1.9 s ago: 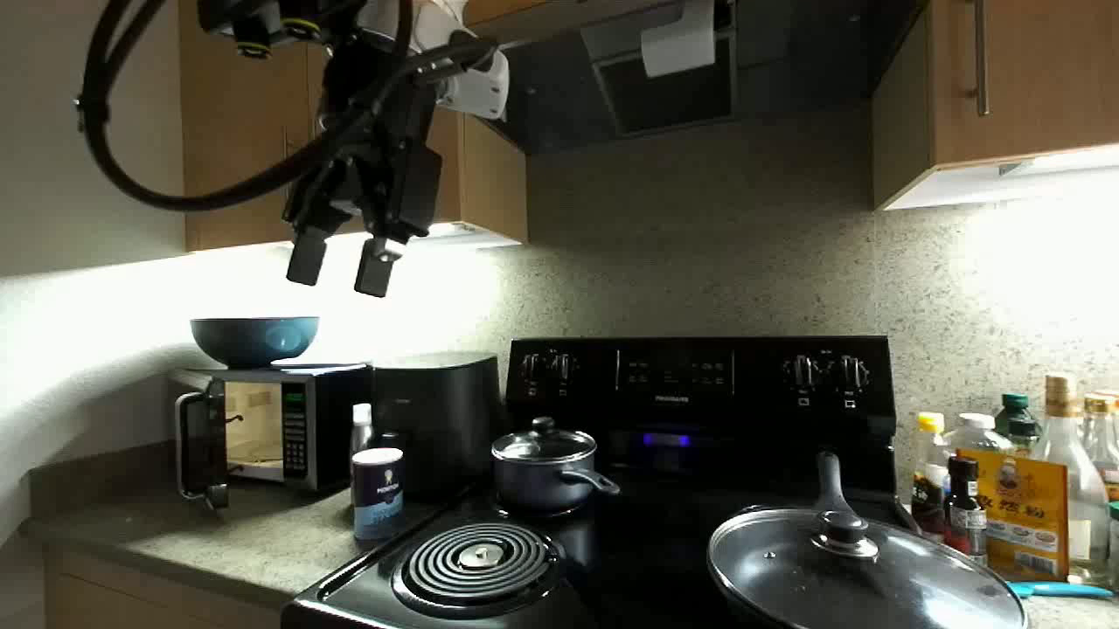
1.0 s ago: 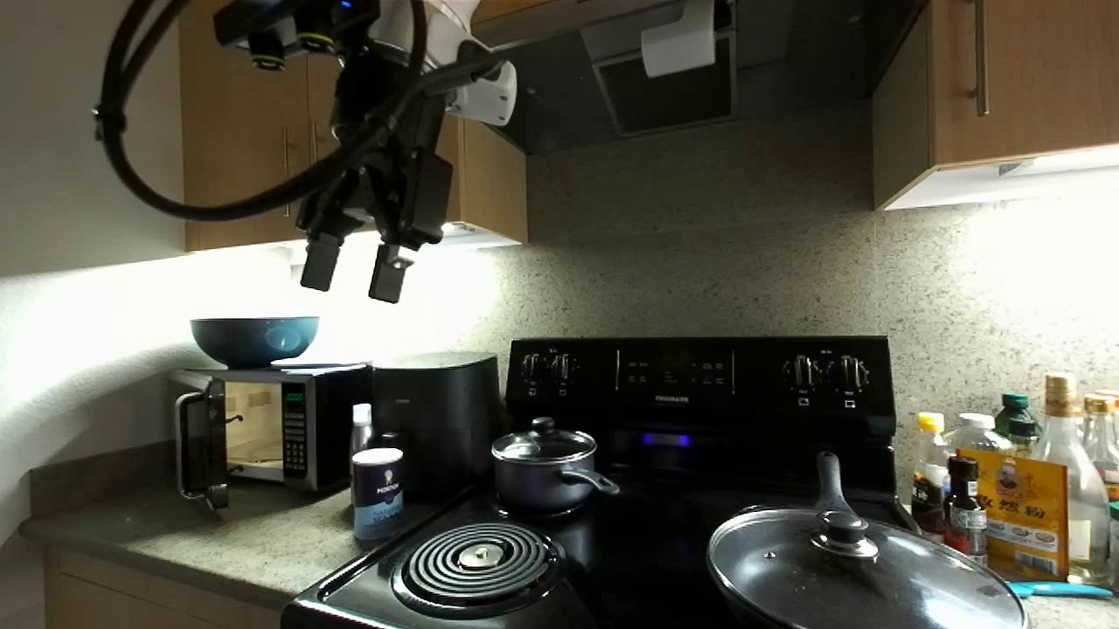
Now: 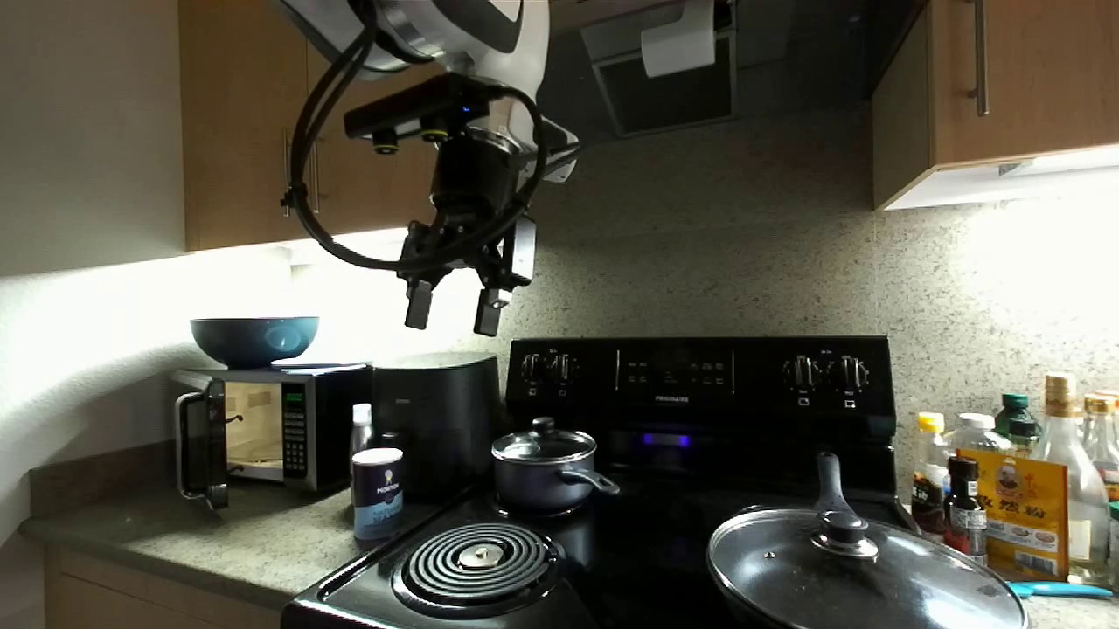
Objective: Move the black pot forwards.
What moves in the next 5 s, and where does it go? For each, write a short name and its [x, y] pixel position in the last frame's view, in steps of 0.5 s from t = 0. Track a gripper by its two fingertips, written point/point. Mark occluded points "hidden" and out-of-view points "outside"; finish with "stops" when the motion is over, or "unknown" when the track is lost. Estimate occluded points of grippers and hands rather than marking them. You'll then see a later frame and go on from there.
gripper: [483, 337]/[421, 331] [521, 377]/[456, 372] [555, 407]/[489, 400] [556, 418]/[484, 410] [584, 437]/[504, 431] [600, 437]/[526, 432] [612, 446]/[547, 434] [618, 449]/[553, 435] [636, 462]/[574, 450] [642, 475]/[582, 464] [652, 478]/[591, 474]

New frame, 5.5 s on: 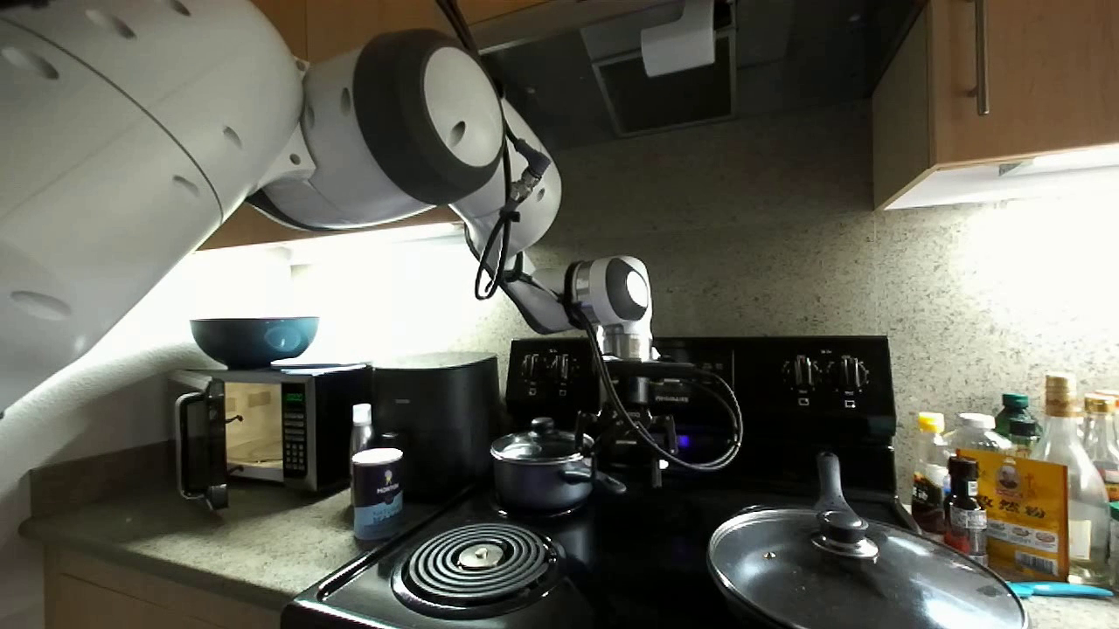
black pot with glass lid: [546, 470] [546, 470] [551, 468] [566, 468] [575, 469] [572, 473] [566, 479] stops
gripper: [657, 488]/[598, 487] [640, 492]/[592, 491] [623, 497]/[597, 496] [609, 509]/[589, 507] [606, 508]/[586, 505] [586, 548]/[567, 551] [564, 552]/[545, 559] [558, 555]/[539, 563] [545, 566]/[526, 576] [506, 586]/[484, 601] [489, 586]/[466, 603]

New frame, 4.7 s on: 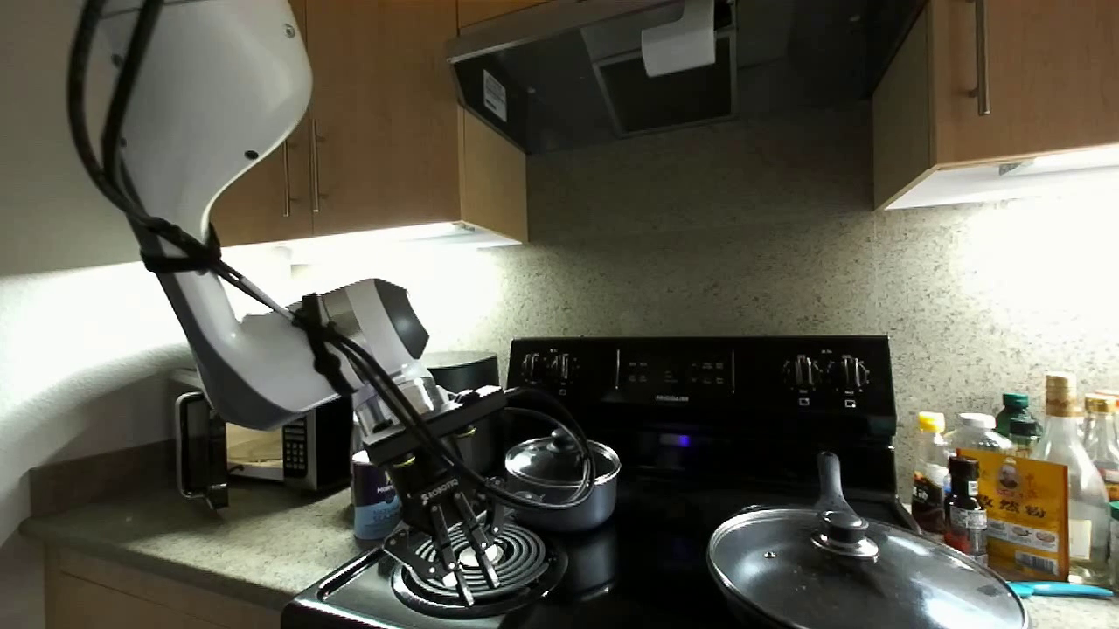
gripper: [496, 588]/[474, 604] [493, 582]/[463, 603] [501, 521]/[448, 566] [501, 502]/[441, 549] [481, 498]/[418, 525] [475, 499]/[411, 509] [485, 481]/[426, 481] [494, 487]/[439, 480] [515, 496]/[463, 483] [505, 508]/[451, 493] [511, 515]/[458, 496]

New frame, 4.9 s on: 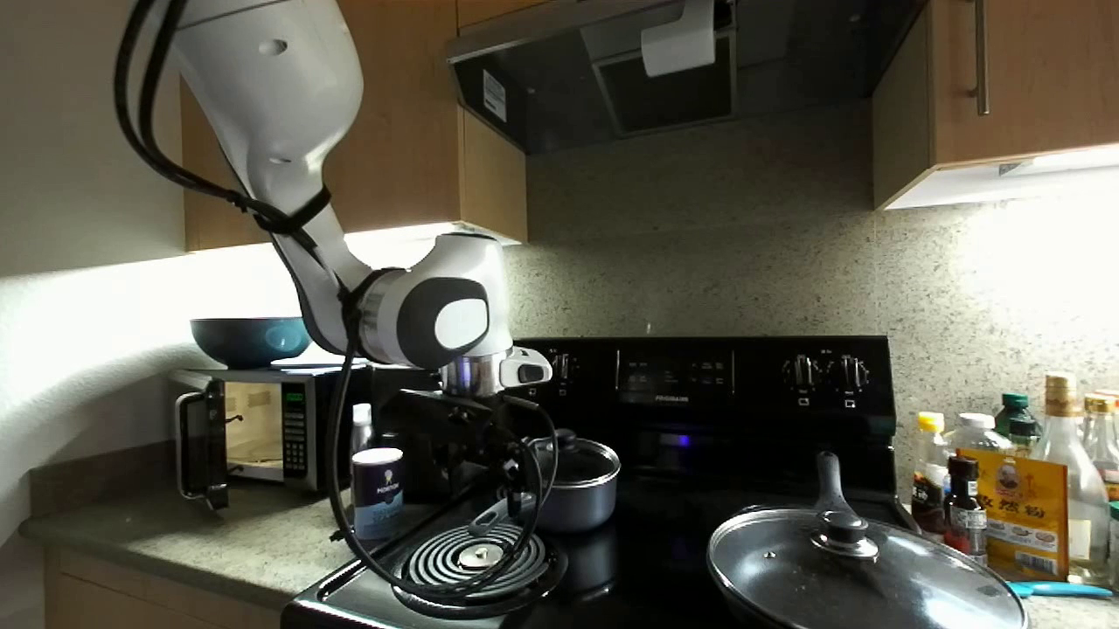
black pot with glass lid: [559, 484] [559, 484] [559, 484] [558, 484] [556, 484] [553, 484] [533, 491] [532, 491] [509, 494] [498, 500] [511, 503]
gripper: [513, 513]/[460, 495] [511, 514]/[459, 493] [513, 519]/[462, 499] [517, 526]/[466, 505] [511, 530]/[479, 516] [497, 533]/[479, 526] [470, 544]/[451, 536] [469, 544]/[450, 536] [449, 563]/[428, 556] [444, 549]/[422, 545] [457, 546]/[436, 541]

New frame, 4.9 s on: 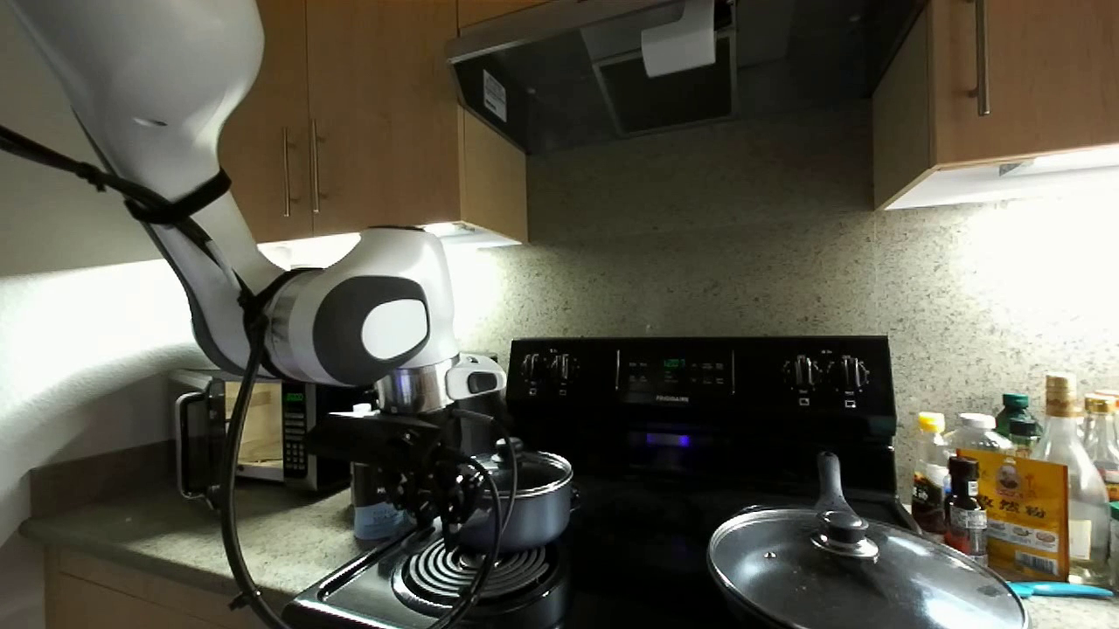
black pot with glass lid: [502, 501] [536, 506] [529, 504] [518, 500] [509, 499] [490, 506] [476, 515] [470, 518] [460, 520] stops
gripper: [451, 547]/[430, 542] [478, 549]/[457, 543] [476, 551]/[455, 544] [456, 559]/[434, 553] [454, 549]/[433, 544] [414, 587]/[393, 579] [382, 588]/[362, 578] [376, 588]/[356, 578] [358, 584]/[339, 574] stops

